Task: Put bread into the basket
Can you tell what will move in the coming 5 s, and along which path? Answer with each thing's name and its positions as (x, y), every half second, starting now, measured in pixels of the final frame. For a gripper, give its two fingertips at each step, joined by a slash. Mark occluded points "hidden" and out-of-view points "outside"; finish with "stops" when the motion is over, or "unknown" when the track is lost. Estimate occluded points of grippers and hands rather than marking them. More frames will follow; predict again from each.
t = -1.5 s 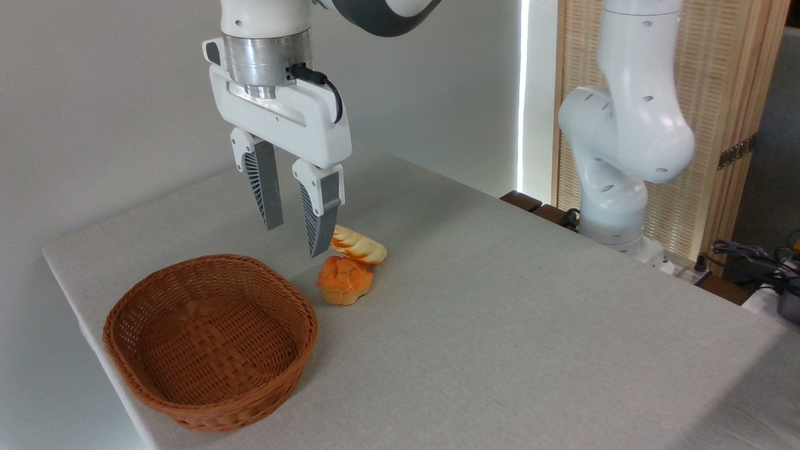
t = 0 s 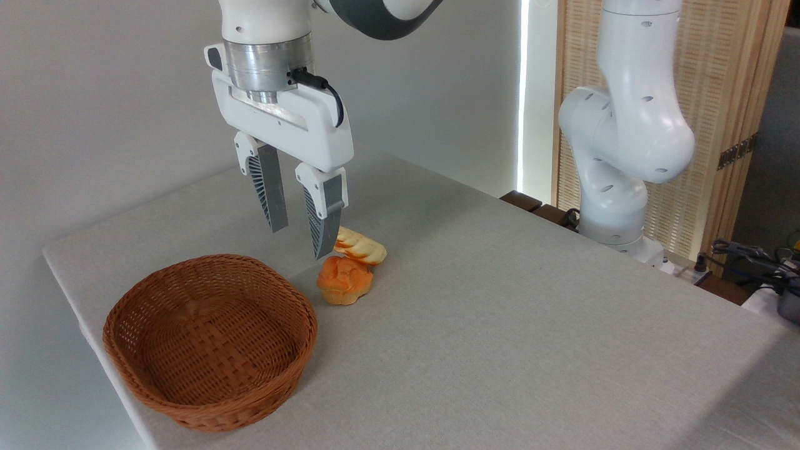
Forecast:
long pale twisted bread: (355, 244) (355, 244) (355, 244) (355, 244) (355, 244) (356, 244) (352, 239) (326, 228) (283, 279) (240, 331) (229, 339)
white gripper with gray fingers: (280, 230)/(322, 256) (275, 225)/(318, 253) (274, 222)/(316, 251) (291, 226)/(330, 254) (324, 229)/(355, 256) (334, 233)/(365, 257) (337, 233)/(356, 248) (310, 207)/(331, 226) (259, 218)/(290, 244) (208, 229)/(249, 261) (215, 234)/(258, 264)

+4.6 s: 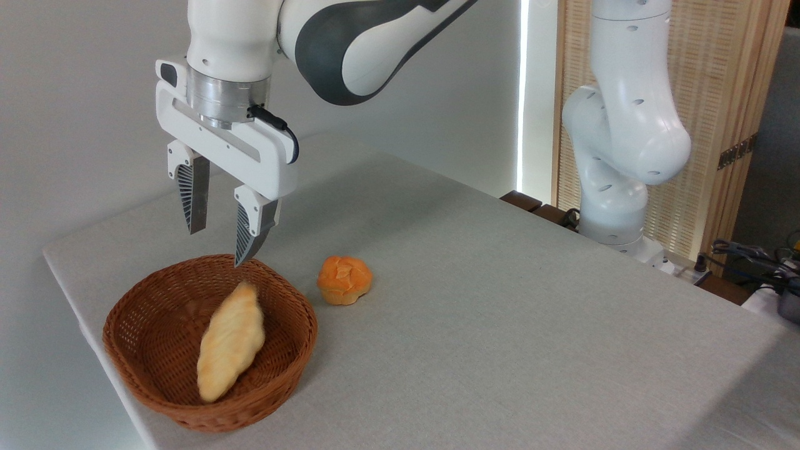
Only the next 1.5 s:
white gripper with gray fingers: (198, 231)/(241, 265) (229, 231)/(269, 261) (278, 222)/(311, 253) (252, 230)/(294, 259)

